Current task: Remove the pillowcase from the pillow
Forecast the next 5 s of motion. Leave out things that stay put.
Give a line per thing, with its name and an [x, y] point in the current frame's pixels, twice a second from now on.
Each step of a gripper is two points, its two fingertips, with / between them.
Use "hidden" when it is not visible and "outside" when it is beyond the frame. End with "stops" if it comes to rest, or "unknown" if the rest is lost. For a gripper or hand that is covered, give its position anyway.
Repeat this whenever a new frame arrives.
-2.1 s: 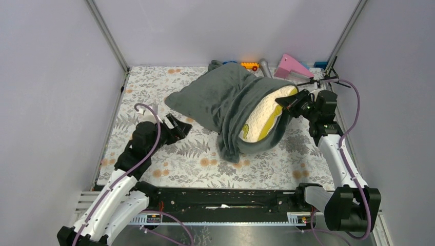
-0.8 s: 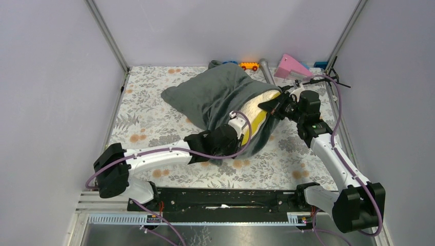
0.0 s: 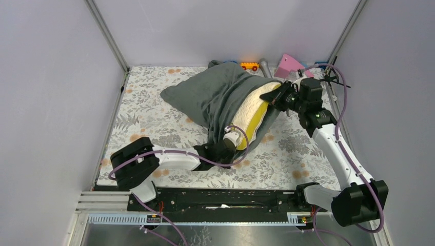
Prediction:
cream pillow with yellow edge: [232, 106] [236, 105] [235, 109] [234, 112] [232, 115] [232, 116] [223, 121] [223, 122] [227, 118] [232, 115] [241, 120]
grey plush pillowcase: [221, 103] [218, 97] [220, 103] [220, 104] [218, 105] [218, 105] [209, 104] [206, 106] [205, 104] [205, 101] [210, 102]
robot's left gripper: [229, 160]/[231, 161] [194, 141]/[211, 139] [188, 131]/[204, 129] [204, 122]/[221, 122] [221, 106]/[237, 111] [243, 105]/[247, 107] [226, 88]/[229, 88] [214, 97]/[225, 97] [211, 105]/[229, 109] [195, 129]/[213, 130] [202, 132]/[219, 133]
robot's right gripper: [262, 96]/[262, 96] [267, 94]/[267, 94] [266, 102]/[266, 102] [258, 108]/[258, 108] [256, 115]/[256, 115] [255, 116]/[255, 116] [242, 127]/[243, 127] [244, 122]/[244, 122] [246, 114]/[247, 114] [256, 105]/[274, 109] [272, 102]/[294, 106]

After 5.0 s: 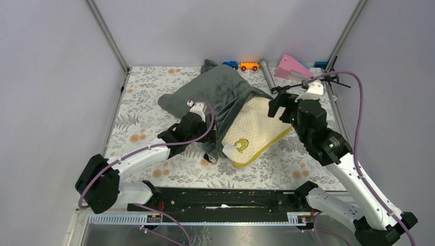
cream pillow with yellow edge: [242, 120] [243, 121] [243, 121] [245, 120] [242, 125] [248, 124] [253, 122] [254, 123] [252, 129] [257, 129] [258, 129]
grey plush pillowcase: [211, 102] [212, 102] [213, 102] [208, 107] [202, 109] [201, 111] [201, 115] [200, 116] [201, 115] [196, 119] [199, 121]
robot's left gripper: [202, 132]/[219, 133] [208, 135]/[222, 138] [198, 132]/[199, 132] [188, 130]/[190, 129] [189, 133]/[197, 131] [191, 131]/[191, 131] [175, 129]/[176, 128] [180, 129]/[181, 129] [184, 129]/[194, 127] [191, 121]/[208, 121] [183, 127]/[197, 122]
robot's right gripper: [269, 102]/[290, 105] [229, 147]/[246, 138] [262, 130]/[262, 130] [270, 123]/[278, 125] [224, 122]/[242, 113] [234, 129]/[234, 129] [280, 119]/[280, 119] [279, 121]/[279, 121] [256, 115]/[273, 116] [231, 128]/[247, 123] [221, 140]/[233, 134]

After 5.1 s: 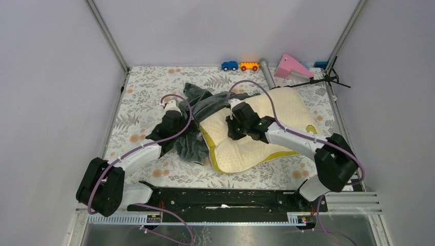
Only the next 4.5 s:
cream pillow with yellow edge: [258, 129] [287, 120] [297, 114] [290, 109] [269, 104] [250, 110] [251, 109] stops
grey plush pillowcase: [200, 122] [207, 124] [211, 124] [204, 123] [186, 117] [178, 108] stops
robot's left gripper: [183, 126]/[197, 122] [182, 128]/[197, 124] [191, 130]/[209, 128] [170, 127]/[170, 126] [159, 98]/[160, 97] [156, 100]/[171, 88] [142, 119]/[161, 109] [146, 125]/[164, 119] [148, 121]/[167, 117] [148, 121]/[166, 117]
robot's right gripper: [229, 135]/[230, 134] [277, 119]/[277, 119] [290, 115]/[290, 115] [277, 105]/[277, 105] [252, 78]/[252, 78] [245, 82]/[264, 83] [272, 113]/[292, 116] [282, 120]/[302, 122] [284, 117]/[303, 119] [285, 116]/[304, 119]

